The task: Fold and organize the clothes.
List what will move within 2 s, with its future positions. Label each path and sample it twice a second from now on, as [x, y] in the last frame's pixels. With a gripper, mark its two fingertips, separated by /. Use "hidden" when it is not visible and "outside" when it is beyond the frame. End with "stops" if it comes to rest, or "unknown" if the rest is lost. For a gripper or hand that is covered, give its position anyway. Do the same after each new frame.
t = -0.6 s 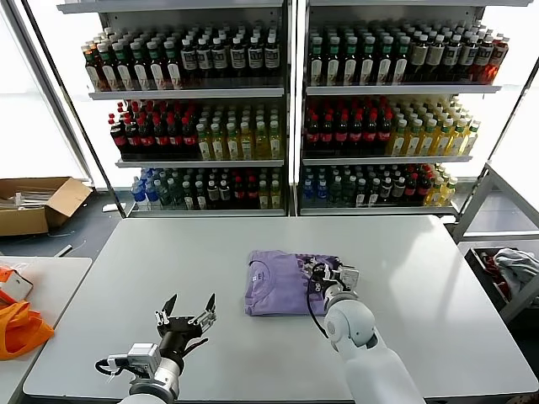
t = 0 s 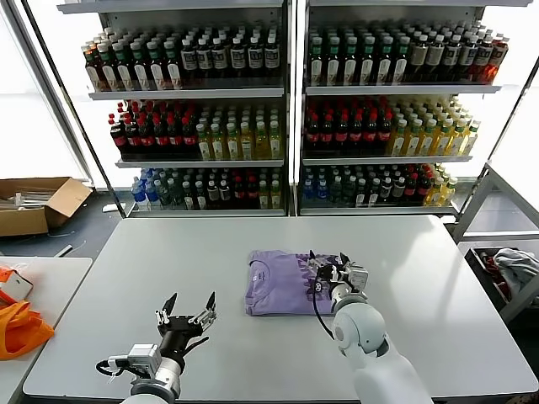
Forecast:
robot's left gripper: [176, 295]/[212, 294] [169, 286]/[206, 285] [167, 283]/[204, 284] stops
robot's right gripper: [340, 255]/[311, 252] [378, 261]/[344, 264] [388, 266]/[352, 270] stops

